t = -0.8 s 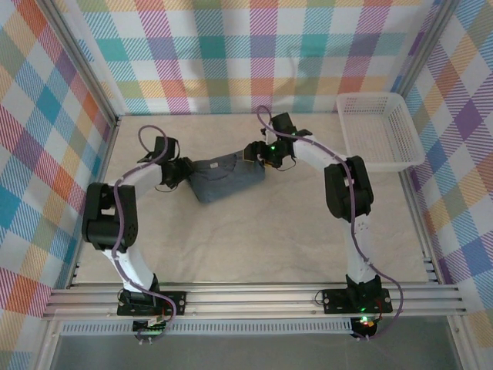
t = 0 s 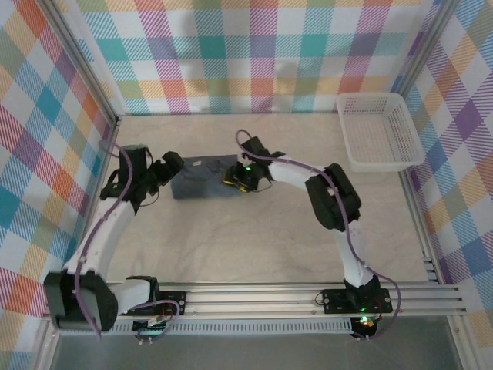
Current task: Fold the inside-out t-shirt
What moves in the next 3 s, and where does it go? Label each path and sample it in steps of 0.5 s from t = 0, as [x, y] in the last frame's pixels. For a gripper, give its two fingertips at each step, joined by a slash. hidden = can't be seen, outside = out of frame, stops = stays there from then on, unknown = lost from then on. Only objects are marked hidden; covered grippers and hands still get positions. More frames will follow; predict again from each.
folded blue-gray t-shirt: [206, 177] [184, 171] [183, 158] [174, 133] [172, 126] stops
robot's left gripper: [162, 178]/[178, 162] [169, 201]/[184, 186] [186, 173]/[196, 163] [173, 143]/[181, 134] [174, 142]/[187, 128] [164, 174]/[189, 165] [149, 193]/[176, 188]
robot's right gripper: [226, 181]/[235, 187] [227, 174]/[242, 181] [244, 185]/[260, 191] [253, 182]/[270, 188] [266, 173]/[283, 180] [318, 190]/[346, 192] [330, 181]/[355, 182]

